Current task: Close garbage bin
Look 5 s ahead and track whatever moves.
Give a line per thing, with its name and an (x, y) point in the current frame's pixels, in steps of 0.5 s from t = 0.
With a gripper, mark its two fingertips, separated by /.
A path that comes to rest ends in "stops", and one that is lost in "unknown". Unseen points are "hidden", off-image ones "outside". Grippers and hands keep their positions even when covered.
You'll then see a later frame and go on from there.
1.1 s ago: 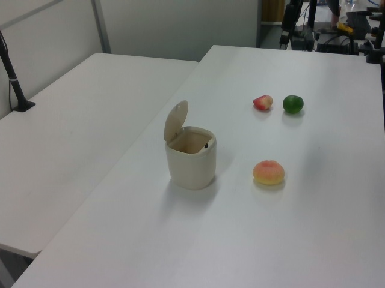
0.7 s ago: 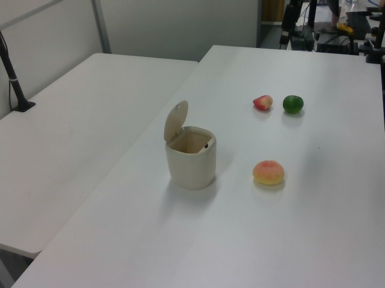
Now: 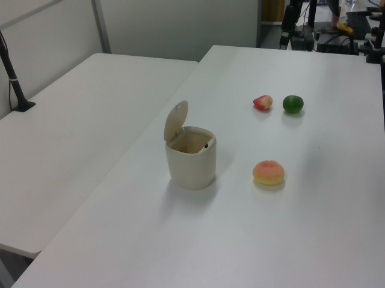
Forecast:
beige garbage bin lid: (176, 121) (176, 121) (176, 121) (176, 121) (176, 121) (176, 121) (176, 121) (176, 121) (177, 121) (181, 125) (185, 131)
gripper: (289, 37)/(283, 45) (285, 44)/(283, 49) (284, 48)/(284, 48) (271, 54)/(271, 55) (235, 57)/(235, 58) (203, 66)/(203, 66) (185, 88)/(185, 88) (179, 94)/(179, 94) (178, 100)/(178, 100) (185, 114)/(185, 114) (191, 123)/(191, 124)

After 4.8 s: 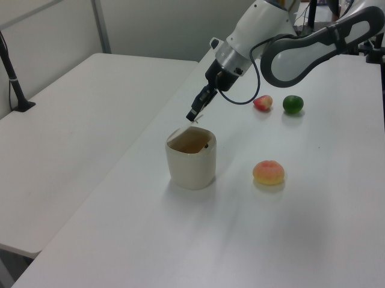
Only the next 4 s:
beige garbage bin lid: (184, 128) (187, 134) (190, 138) stops
gripper: (189, 119)/(189, 119) (193, 128)/(193, 128) (199, 137)/(198, 137) (200, 141)/(200, 141) (200, 141)/(200, 141) (206, 131)/(206, 132) (238, 99)/(234, 102) (278, 67)/(268, 76) (295, 43)/(284, 51)

